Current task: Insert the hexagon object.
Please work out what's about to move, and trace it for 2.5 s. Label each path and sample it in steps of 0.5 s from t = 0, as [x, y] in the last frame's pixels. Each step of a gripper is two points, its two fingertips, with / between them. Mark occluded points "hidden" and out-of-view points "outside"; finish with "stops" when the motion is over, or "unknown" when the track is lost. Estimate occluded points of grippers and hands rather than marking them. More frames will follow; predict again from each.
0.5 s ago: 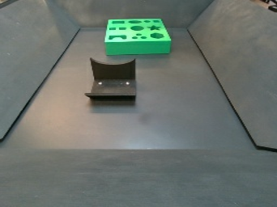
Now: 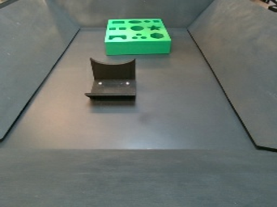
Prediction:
red hexagonal peg: hidden [165, 4] [161, 16] [157, 21] [156, 23] [157, 26]
robot gripper: outside [158, 0]/[174, 2] [152, 13]/[168, 16] [149, 18]/[165, 20] [148, 20]/[164, 23] [149, 24]/[164, 26]

